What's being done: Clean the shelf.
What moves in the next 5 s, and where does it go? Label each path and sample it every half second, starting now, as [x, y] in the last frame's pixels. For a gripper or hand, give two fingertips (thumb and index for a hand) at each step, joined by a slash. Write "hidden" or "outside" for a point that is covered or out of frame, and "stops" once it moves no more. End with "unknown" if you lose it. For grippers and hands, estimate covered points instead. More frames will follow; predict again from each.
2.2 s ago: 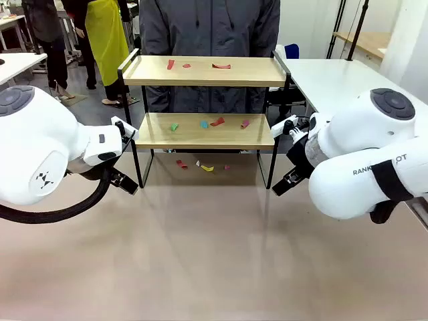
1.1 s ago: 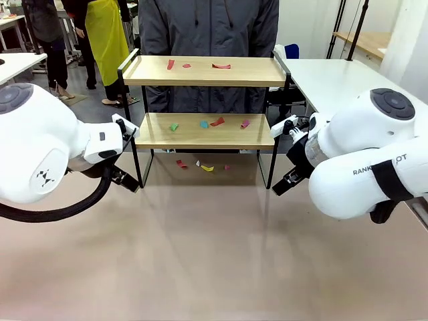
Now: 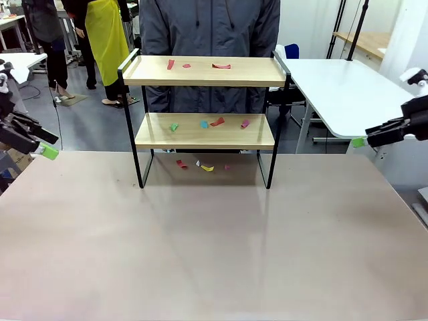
turquoise microfiber duster: hidden hidden hidden hidden hidden hidden hidden hidden [143, 103] [125, 92] [106, 89]
person's hand: outside outside outside outside outside outside outside outside [132, 107]/[136, 114] [114, 95]/[119, 106] [93, 90]/[101, 105]
robot's left gripper: [55, 157]/[57, 141] [55, 160]/[57, 144] [41, 162]/[47, 148] [32, 149]/[47, 133] [27, 143]/[44, 125] [24, 132]/[35, 114] [28, 131]/[37, 113] stops
robot's right gripper: [366, 135]/[353, 143] [364, 137]/[353, 145] [369, 134]/[362, 142] [373, 126]/[369, 136] [378, 119]/[376, 130] [385, 115]/[382, 126] stops

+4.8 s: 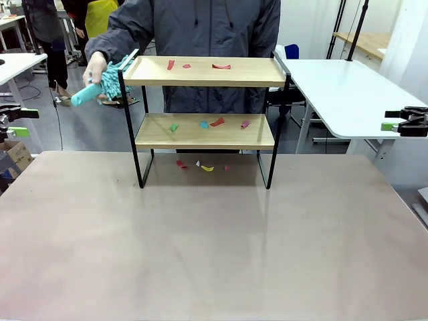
turquoise microfiber duster: [107, 82] [107, 93] [108, 92] [107, 90] [106, 88] [105, 85] [103, 83] stops
person's hand: [96, 82]/[102, 97] [95, 94]/[103, 108] [98, 93]/[106, 107] [96, 90]/[105, 105] [94, 89]/[103, 104] [92, 88]/[101, 103] [91, 86]/[100, 101] stops
robot's left gripper: [28, 133]/[38, 114] [28, 133]/[38, 114] [28, 133]/[38, 114] [14, 112]/[20, 96] outside [48, 80]/[28, 70] [69, 94]/[46, 83] [69, 90]/[46, 80] [85, 100]/[57, 89] [90, 102]/[59, 92] [83, 105]/[77, 103]

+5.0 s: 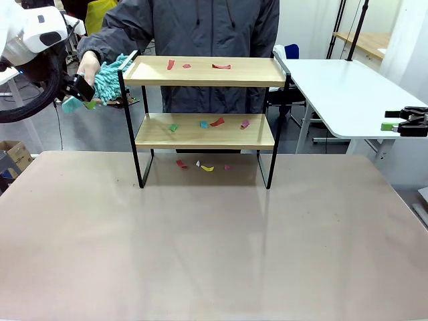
turquoise microfiber duster: [102, 83] [100, 83] [98, 85] [98, 84] [99, 86] [82, 95] [47, 129] [59, 164] [66, 187] stops
person's hand: [89, 85]/[99, 101] [88, 85]/[97, 102] [92, 84]/[100, 102] [100, 84]/[106, 94] [159, 114]/[152, 118] outside outside outside outside outside [198, 104]/[193, 113]
robot's left gripper: [83, 105]/[77, 103] [79, 104]/[78, 103] [78, 103]/[73, 102] [75, 102]/[71, 101] [77, 103]/[73, 102] [38, 105]/[33, 103] outside outside outside stops

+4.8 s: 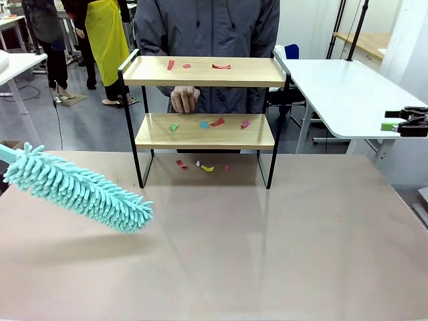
turquoise microfiber duster: [66, 187] [66, 187] [66, 187] [66, 187] [102, 172] [150, 143] [178, 133] [191, 135] [212, 127] [233, 119] [248, 121]
person's hand: [197, 102]/[193, 110] [198, 107]/[193, 118] [199, 108]/[193, 119] [199, 108]/[193, 119] [198, 108]/[193, 119] [198, 101]/[194, 109] outside outside outside outside outside
robot's left gripper: outside outside outside outside [0, 143]/[4, 139] [73, 138]/[74, 135] [125, 143]/[122, 140] [133, 145]/[131, 142] [175, 145]/[171, 143] [205, 138]/[200, 137] [233, 141]/[228, 141]

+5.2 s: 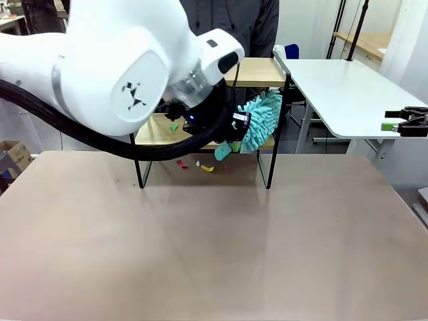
turquoise microfiber duster: [252, 124] [255, 135] [254, 136] [225, 131] [190, 128] [142, 127] [139, 126] [148, 125] [145, 137] [143, 149] [113, 173]
green paper scrap: [174, 127] [174, 127] [174, 127] hidden hidden hidden [151, 157] [151, 157] hidden hidden hidden
robot's left gripper: [237, 147]/[232, 147] [243, 160]/[238, 160] [239, 161]/[233, 160] [213, 157]/[208, 157] [180, 156]/[174, 157] [127, 155]/[122, 155] [126, 152]/[120, 151] [140, 144]/[135, 144] [136, 146]/[131, 144] [104, 163]/[102, 160] [19, 168]/[20, 164]

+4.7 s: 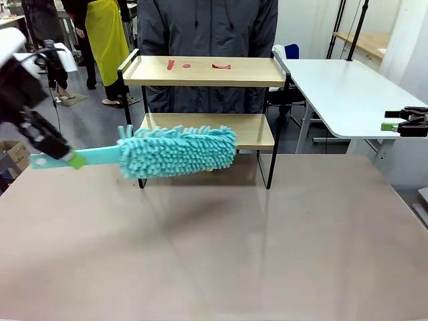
turquoise microfiber duster: [142, 153] [93, 187] [81, 194] [78, 195] [78, 195] [78, 195] [78, 195] [78, 195] [86, 184] [106, 156] [127, 128]
person's hand: outside outside outside outside [199, 106]/[193, 112] [215, 53]/[219, 55] [224, 45]/[227, 47] [230, 51]/[228, 55] [234, 55]/[229, 60] stops
robot's left gripper: [77, 164]/[76, 161] outside outside outside outside outside outside outside outside outside outside

